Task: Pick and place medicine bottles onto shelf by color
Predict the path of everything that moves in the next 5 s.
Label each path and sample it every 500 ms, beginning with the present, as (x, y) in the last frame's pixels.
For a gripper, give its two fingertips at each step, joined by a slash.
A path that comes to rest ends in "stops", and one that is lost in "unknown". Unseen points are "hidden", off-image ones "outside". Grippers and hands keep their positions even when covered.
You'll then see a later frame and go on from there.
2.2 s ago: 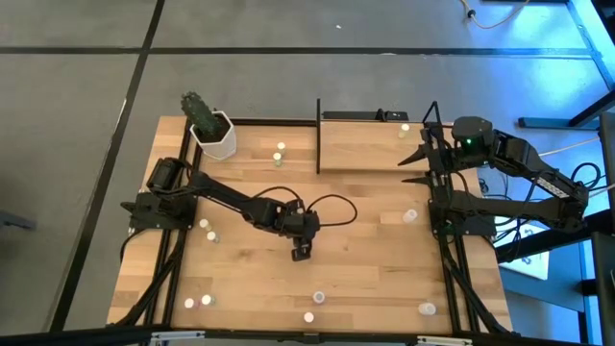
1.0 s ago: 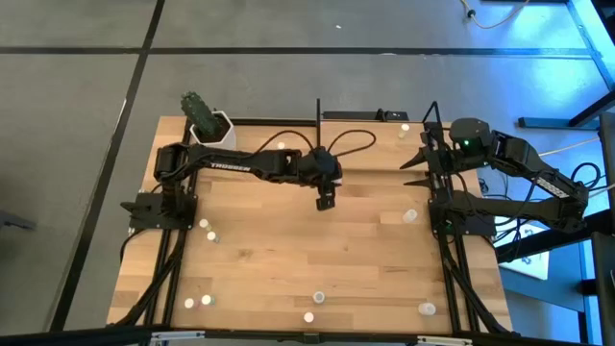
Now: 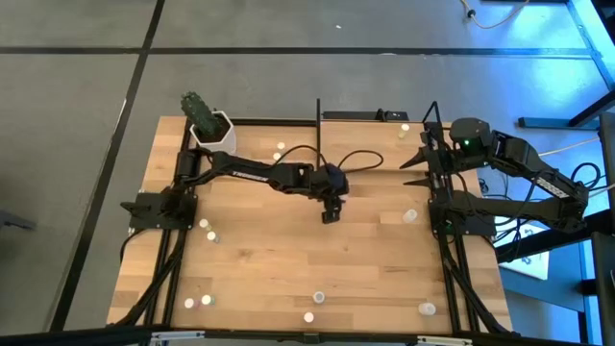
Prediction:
robot's left gripper: (343, 196)/(344, 201) (338, 199)/(339, 205) (337, 197)/(338, 206) (336, 194)/(339, 207) (329, 189)/(332, 203) (308, 185)/(313, 200) (305, 195)/(312, 209) (300, 195)/(309, 208) (296, 191)/(304, 205) stops
robot's right gripper: (403, 184)/(400, 169) (403, 184)/(399, 169) (403, 184)/(399, 169) (403, 184)/(399, 169) (403, 184)/(399, 169) (402, 183)/(399, 168) (399, 179)/(397, 164) (374, 192)/(370, 179) (350, 206)/(345, 193) (341, 208)/(337, 196) (338, 208)/(334, 197)

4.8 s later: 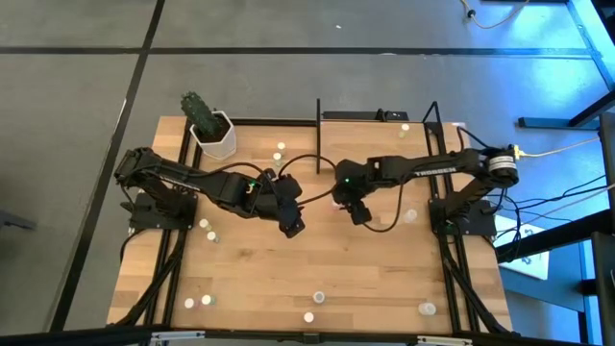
robot's right gripper: (340, 209)/(336, 197) (338, 209)/(335, 197) (338, 209)/(334, 197) (337, 208)/(333, 197) (336, 209)/(332, 198) (335, 210)/(332, 200) (336, 208)/(335, 202) (345, 179)/(346, 173) (370, 142)/(375, 138) (375, 131)/(380, 127) (379, 131)/(382, 126)

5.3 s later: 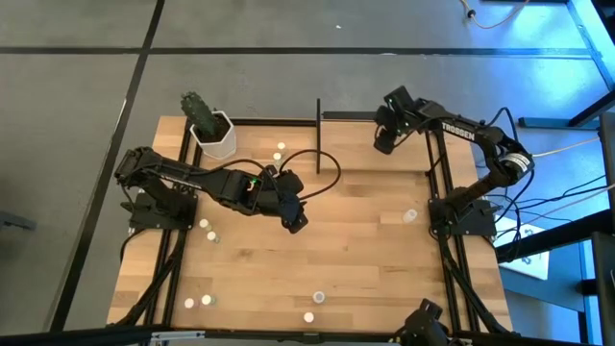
robot's left gripper: (297, 189)/(306, 202) (294, 172)/(305, 184) (294, 172)/(305, 184) (294, 172)/(305, 185) (294, 172)/(305, 185) (294, 172)/(305, 185) (294, 172)/(305, 185) (289, 176)/(300, 187) (271, 170)/(284, 177) (269, 157)/(282, 161) (272, 157)/(285, 161)
robot's right gripper: (381, 135)/(384, 130) (380, 133)/(383, 128) (380, 133)/(383, 128) (380, 133)/(383, 128) (381, 133)/(386, 125) (382, 130)/(387, 123) (386, 120)/(391, 113) (382, 117)/(387, 109) (390, 130)/(391, 119) (385, 149)/(384, 137) (384, 148)/(383, 136)

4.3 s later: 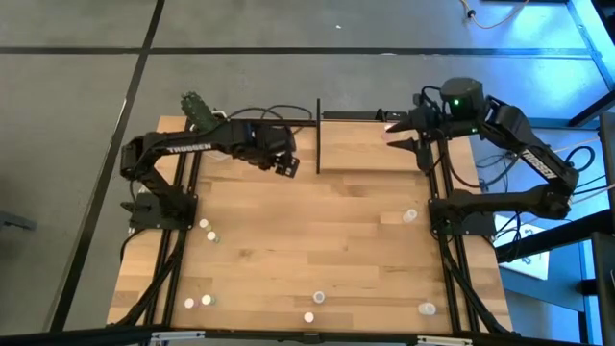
robot's left gripper: (270, 163)/(284, 167) (273, 156)/(286, 160) (270, 157)/(283, 160) (270, 154)/(282, 159) (272, 153)/(284, 158) (271, 154)/(282, 159) (274, 158)/(285, 163) (273, 156)/(284, 161) (275, 157)/(281, 160) (277, 162)/(283, 165) (289, 177)/(294, 180)

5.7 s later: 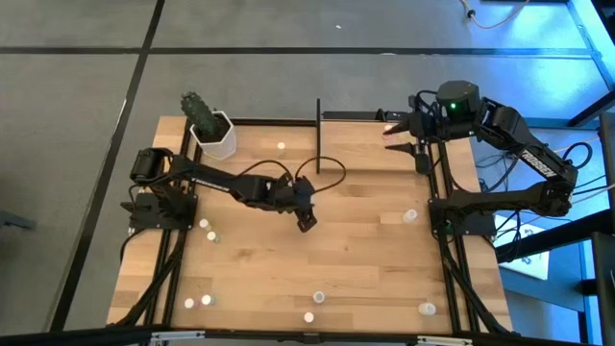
green medicine bottle: hidden (311, 206) (313, 208) (315, 214) (316, 220) stops
robot's left gripper: (310, 200)/(314, 206) (311, 206)/(314, 212) (314, 205)/(317, 212) (317, 214)/(319, 221) (316, 215)/(318, 222) (315, 216)/(317, 223) (314, 214)/(318, 225) (312, 211)/(317, 224) (308, 208)/(313, 222) (297, 206)/(303, 220) (294, 209)/(301, 222)
robot's right gripper: (385, 149)/(384, 136) (398, 179)/(392, 167) (396, 173)/(391, 161) (395, 172)/(391, 161) (395, 172)/(391, 161) (395, 172)/(391, 161) (395, 172)/(391, 161) (395, 172)/(391, 161) (395, 172)/(391, 161) (395, 172)/(391, 161) (391, 170)/(386, 158)

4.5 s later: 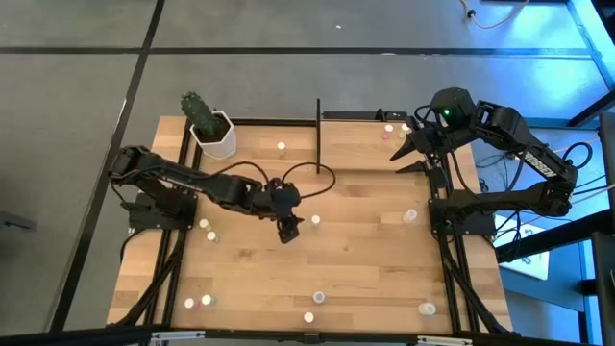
robot's left gripper: (297, 206)/(303, 220) (294, 209)/(301, 222) (291, 209)/(299, 222) (279, 201)/(288, 215) stops
robot's right gripper: (395, 172)/(391, 161) (391, 170)/(386, 158) (363, 186)/(357, 175) (340, 204)/(334, 194) (330, 210)/(323, 199) (327, 223)/(316, 212) (321, 227)/(310, 218) (317, 228)/(307, 219) (320, 221)/(311, 212) (319, 225)/(309, 216) (319, 226)/(310, 218)

